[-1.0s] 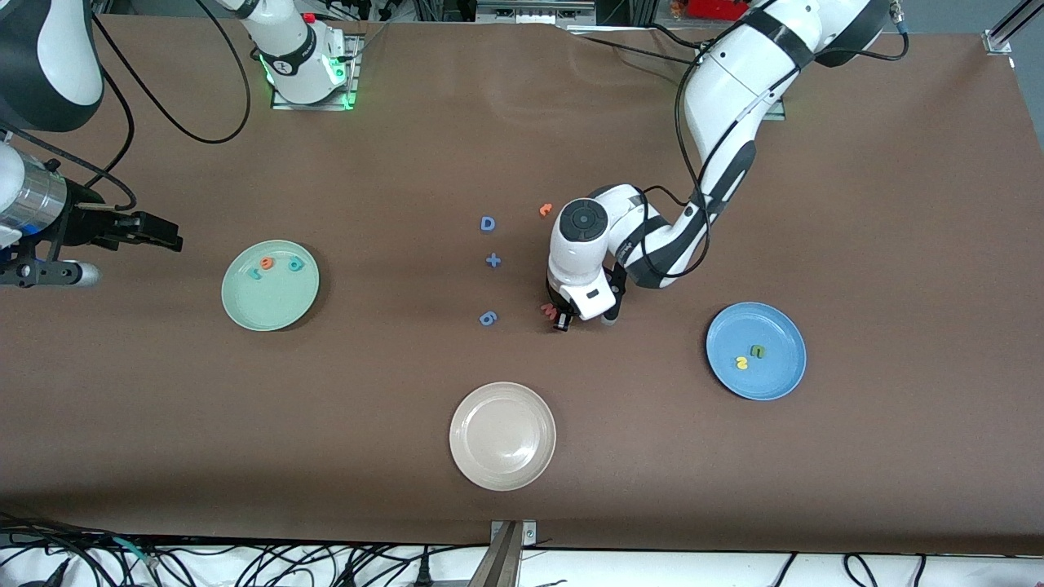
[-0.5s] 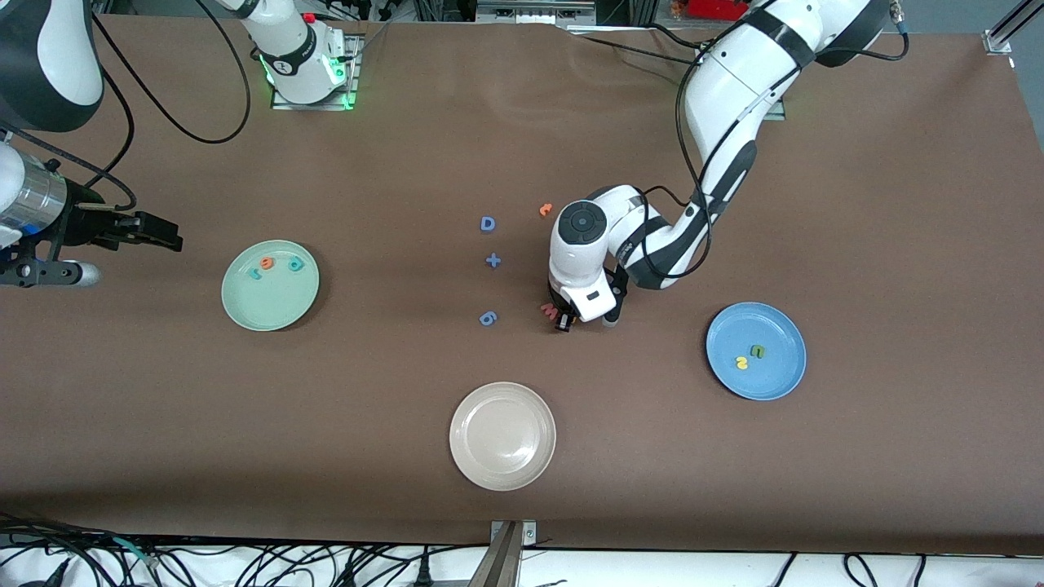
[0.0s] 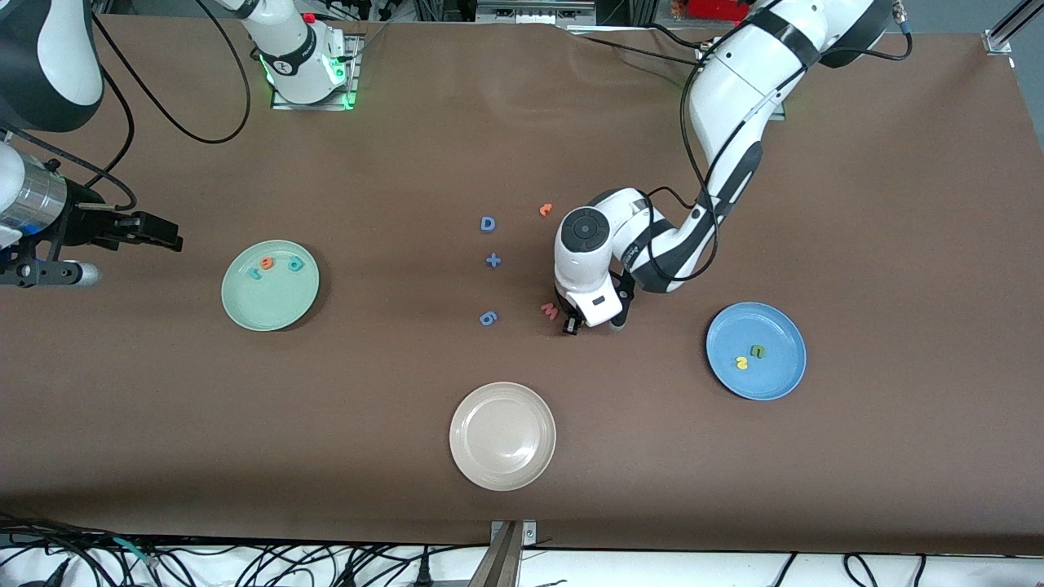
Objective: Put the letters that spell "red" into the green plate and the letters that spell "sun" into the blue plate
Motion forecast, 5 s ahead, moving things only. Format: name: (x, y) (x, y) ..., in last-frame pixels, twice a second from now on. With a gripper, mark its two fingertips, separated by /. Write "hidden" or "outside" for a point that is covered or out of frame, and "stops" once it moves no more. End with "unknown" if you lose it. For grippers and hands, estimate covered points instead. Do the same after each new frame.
robot's left gripper: (574, 324)/(577, 312) (589, 330)/(593, 318) (613, 335)/(617, 321) (689, 346)/(698, 333) (746, 350)/(758, 340) (747, 347)/(769, 333) (750, 360)/(791, 334) (795, 345)/(846, 330) (879, 307)/(932, 309) (870, 223)/(937, 230) (889, 205)/(959, 209)
robot's right gripper: (122, 245)/(179, 246) (122, 245)/(179, 246) (122, 245)/(179, 246) (122, 245)/(179, 246) (122, 245)/(179, 246) (119, 246)/(176, 247) (121, 248)/(178, 249) (111, 244)/(169, 246) (89, 240)/(150, 242) stops

